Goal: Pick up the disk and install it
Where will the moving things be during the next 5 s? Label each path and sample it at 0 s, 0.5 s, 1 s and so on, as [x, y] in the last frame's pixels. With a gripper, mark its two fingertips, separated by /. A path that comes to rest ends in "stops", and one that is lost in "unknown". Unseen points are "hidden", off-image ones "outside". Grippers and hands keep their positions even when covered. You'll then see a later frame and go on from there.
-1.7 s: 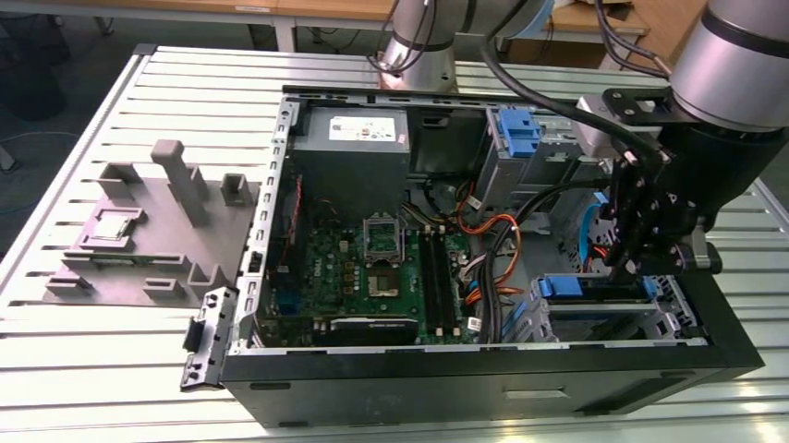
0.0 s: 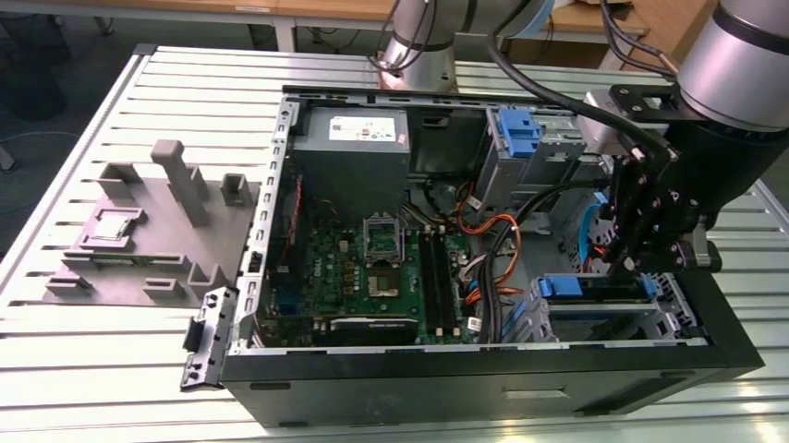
gripper: [616, 261]/[622, 274] [616, 261]/[622, 274] [616, 261]/[622, 274] [616, 262]/[622, 275] [615, 259]/[620, 271] [618, 266]/[618, 266] [618, 266]/[618, 267] [618, 266]/[618, 267] [618, 266]/[618, 266] [622, 260]/[623, 260] [627, 248]/[627, 249]

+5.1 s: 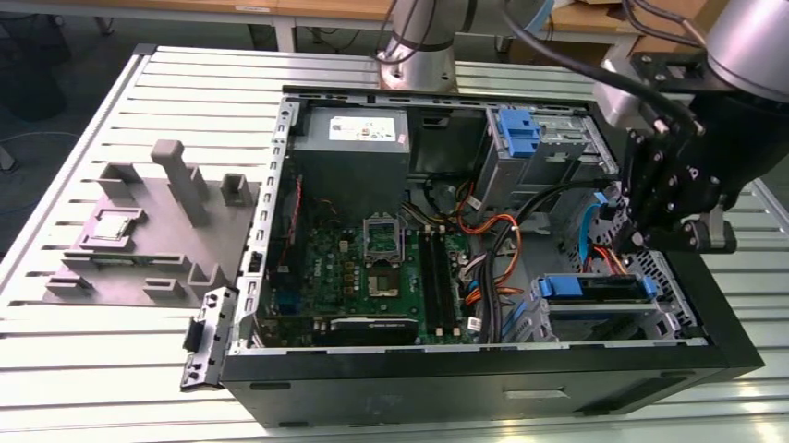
gripper: [627, 246]/[627, 246] [627, 232]/[627, 232] [623, 218]/[624, 218] [622, 208]/[622, 208] [621, 199]/[621, 199] [620, 202]/[621, 203] [617, 202]/[619, 206] [611, 197]/[616, 209] [607, 199]/[614, 214] [603, 204]/[610, 221] [602, 216]/[605, 223]

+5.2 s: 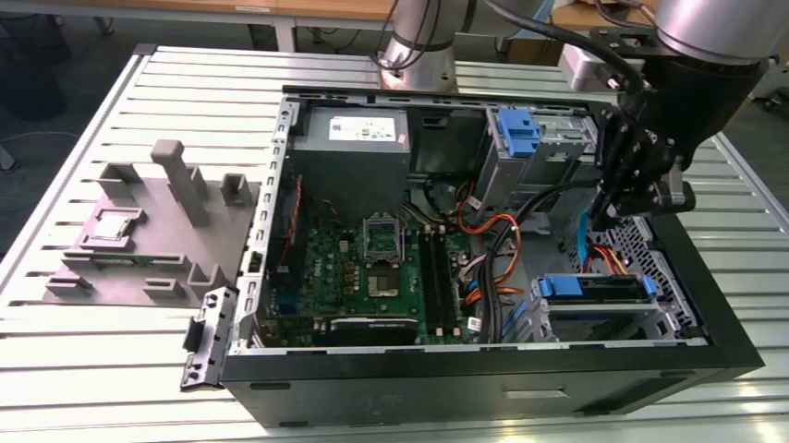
gripper: [602, 218]/[604, 223] [602, 220]/[604, 225] [604, 226]/[606, 231] [603, 234]/[605, 239] [602, 240]/[604, 245] [602, 246]/[604, 251] [604, 252]/[607, 257] [606, 258]/[608, 264] [608, 264]/[610, 269] stops

